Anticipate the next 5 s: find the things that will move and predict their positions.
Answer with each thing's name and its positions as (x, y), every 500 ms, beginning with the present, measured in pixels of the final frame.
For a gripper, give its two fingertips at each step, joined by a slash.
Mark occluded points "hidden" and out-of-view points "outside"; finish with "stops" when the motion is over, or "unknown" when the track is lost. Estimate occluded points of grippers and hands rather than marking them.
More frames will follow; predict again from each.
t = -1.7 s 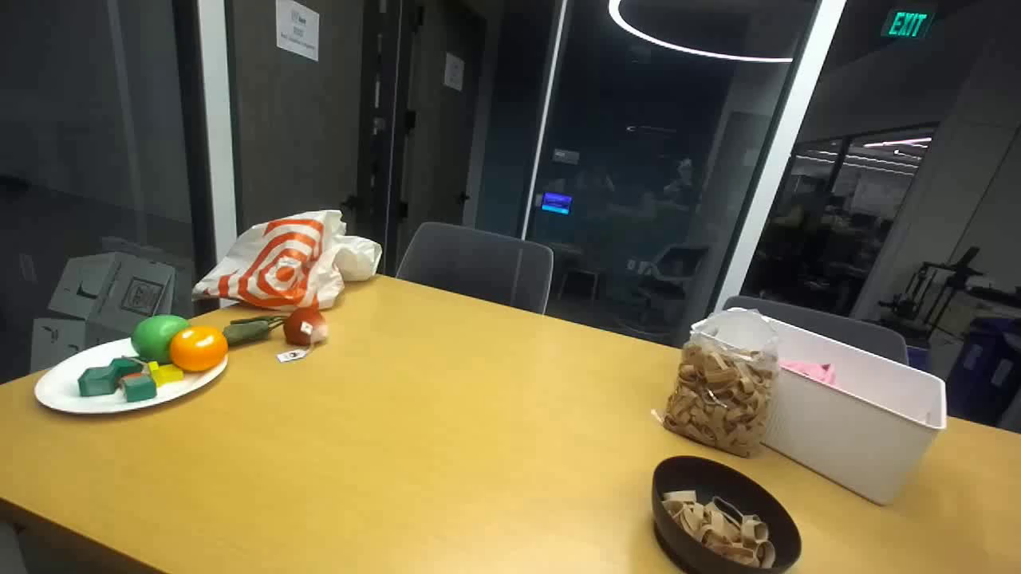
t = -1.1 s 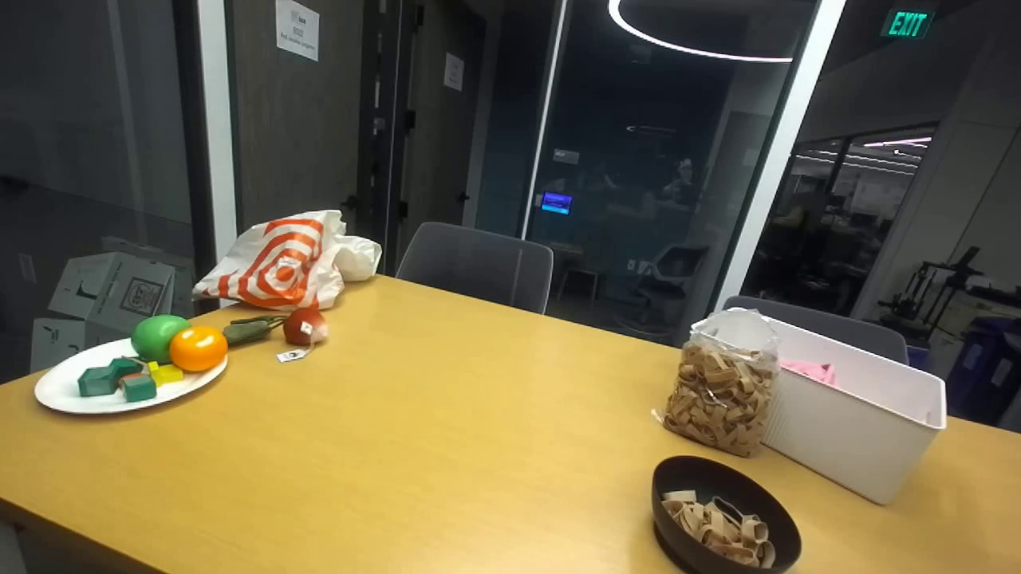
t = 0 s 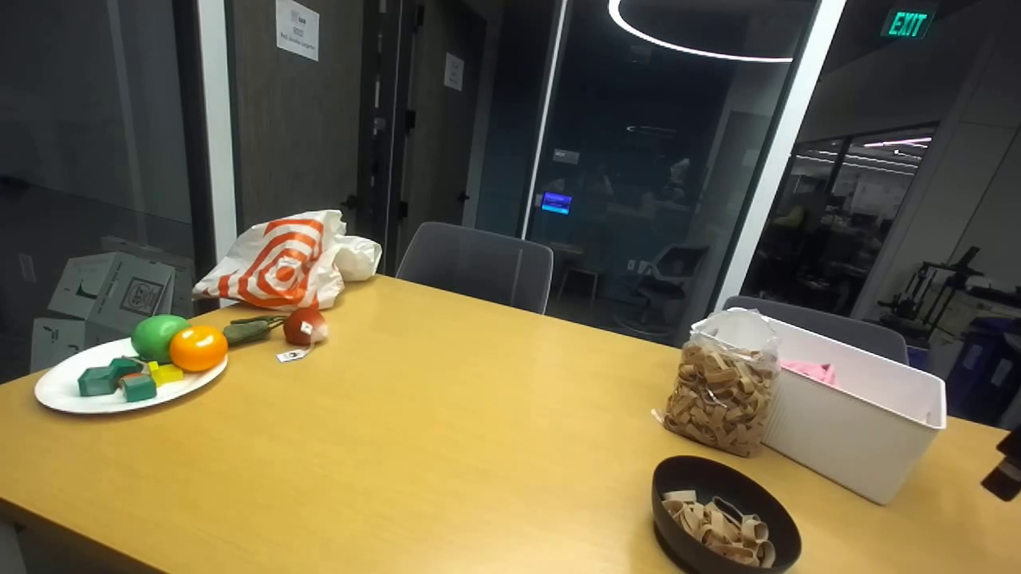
bunch of tan rubber bands: (723, 525) (723, 525) (723, 525) (723, 525) (723, 525) (723, 525) (723, 525) (722, 527) (721, 529) (726, 512) (732, 461)
gripper: outside/(1002, 496) (911, 464)/(884, 481) (808, 448)/(789, 473) (760, 450)/(748, 488) (761, 464)/(749, 502) (749, 486)/(735, 524) (720, 505)/(702, 540) (711, 519)/(694, 553) (708, 531)/(701, 545) (709, 516)/(707, 519) (730, 459)/(729, 461)

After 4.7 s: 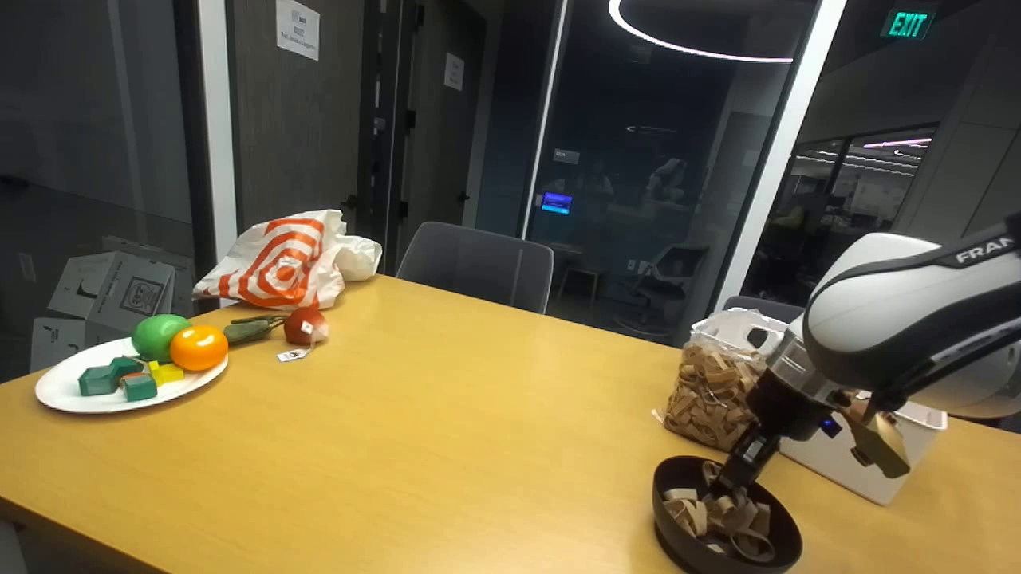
bunch of tan rubber bands: (731, 499) (734, 428) (737, 357) (734, 325) (727, 320) (745, 328) (739, 341) (729, 349) stops
gripper: (717, 494)/(716, 497) (739, 421)/(737, 423) (739, 353)/(737, 356) (719, 311)/(717, 314) (722, 318)/(720, 320) (745, 322)/(743, 325) (752, 324)/(740, 335) (762, 310)/(735, 333) (766, 313)/(737, 327) (767, 387)/(741, 395) (750, 448)/(725, 474)

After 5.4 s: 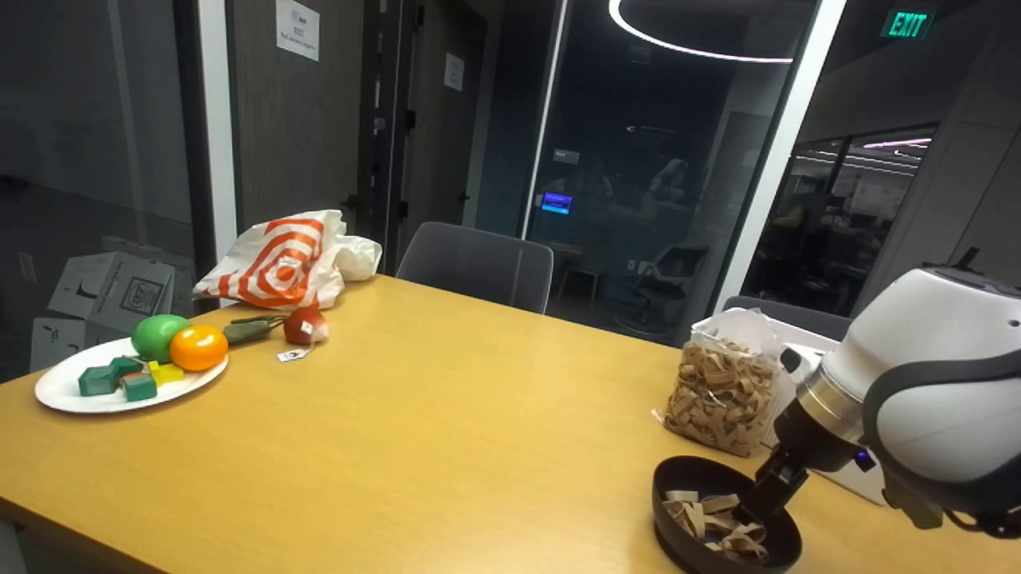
bunch of tan rubber bands: (731, 529) (731, 529) (731, 529) (731, 529) (731, 529) (731, 529) (735, 533) (740, 531) (743, 513) (745, 493) (748, 474)
gripper: (760, 480)/(738, 518) (758, 492)/(739, 534) (775, 452)/(755, 496) (746, 468)/(724, 511) (741, 476)/(721, 520) (745, 486)/(725, 530) (745, 519)/(726, 565) (734, 530)/(722, 557) (727, 535)/(725, 539) (736, 520)/(735, 523) (747, 473)/(745, 476)

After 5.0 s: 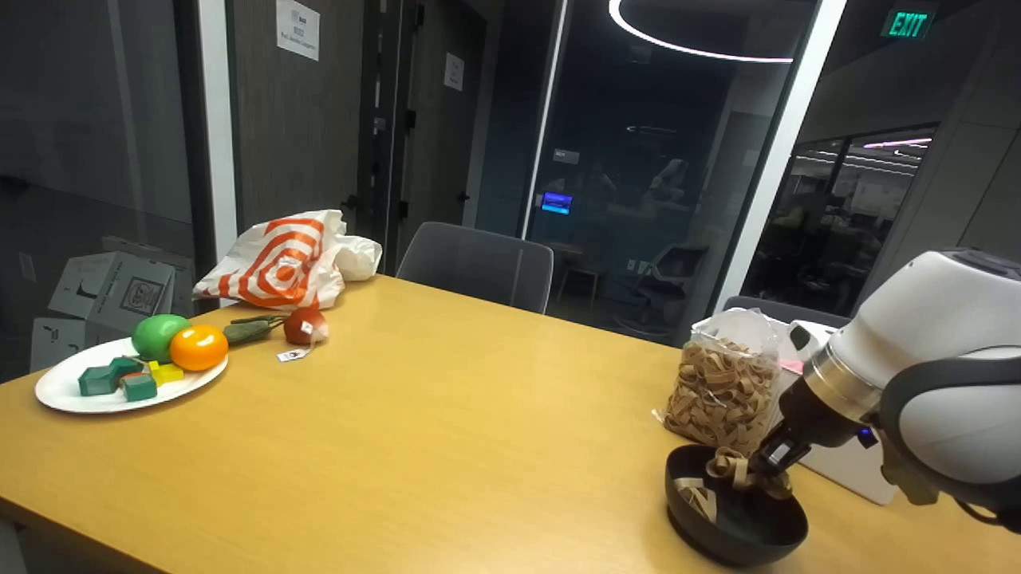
bunch of tan rubber bands: (748, 474) (763, 424) (769, 384) (761, 361) (753, 338) (746, 328) (745, 336) (744, 334) (738, 335) (730, 341) (727, 345)
gripper: (747, 473)/(745, 476) (768, 417)/(765, 420) (774, 372)/(772, 374) (776, 337)/(773, 340) (760, 323)/(757, 326) (747, 322)/(745, 325) (745, 333)/(743, 336) (745, 322)/(743, 326) (734, 328)/(733, 332) (728, 316)/(721, 338) (730, 291)/(715, 335)

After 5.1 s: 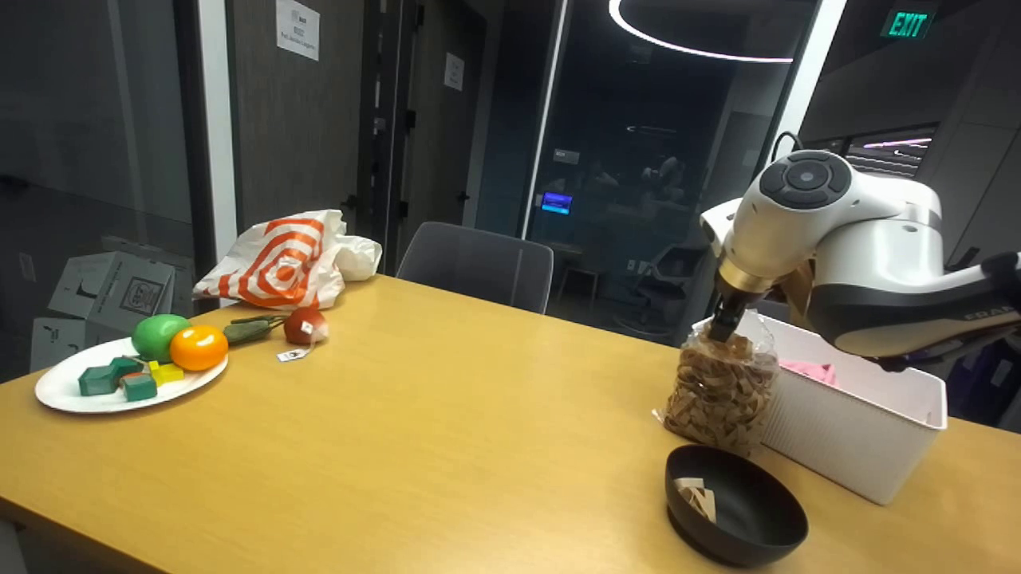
gripper: (730, 287)/(715, 331) (735, 276)/(721, 321) (733, 280)/(716, 325) (780, 338)/(755, 375) (787, 422)/(767, 455) (758, 434)/(737, 468) (741, 456)/(719, 487) (735, 465)/(715, 497) (719, 483)/(703, 517) (714, 487)/(698, 520) (711, 488)/(696, 520)

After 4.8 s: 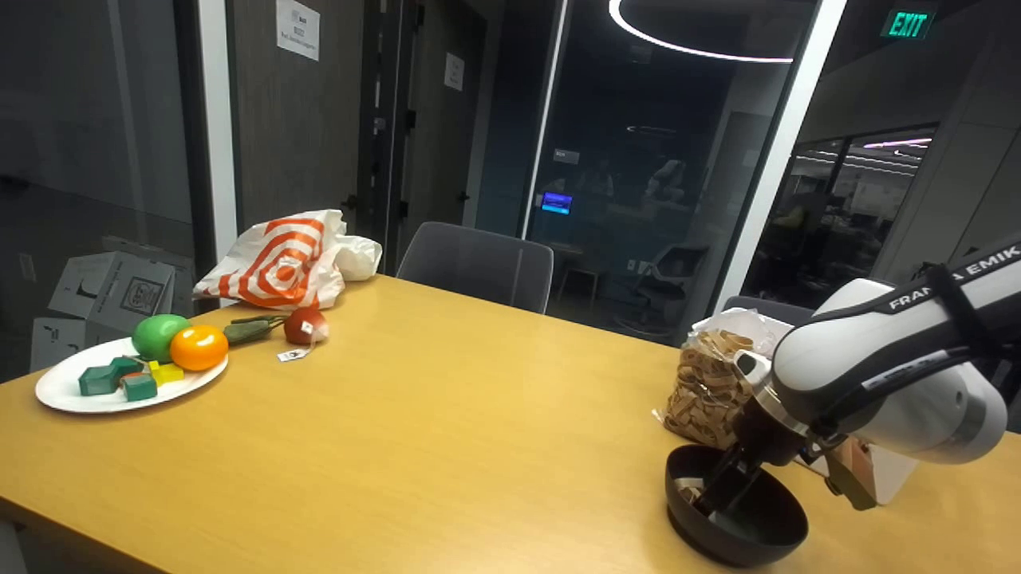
small clump of tan rubber bands: (702, 502) (702, 502) (700, 496) (698, 489) (706, 473) (728, 428) (746, 375) (730, 325) (730, 328) (728, 335) (726, 339)
gripper: (712, 485)/(696, 516) (708, 497)/(693, 528) (697, 501)/(688, 518) (693, 504)/(691, 506) (705, 489)/(703, 492) (728, 440)/(727, 442) (748, 380)/(746, 382) (727, 327)/(724, 329) (727, 331)/(724, 333) (737, 324)/(726, 334) (746, 313)/(720, 335)

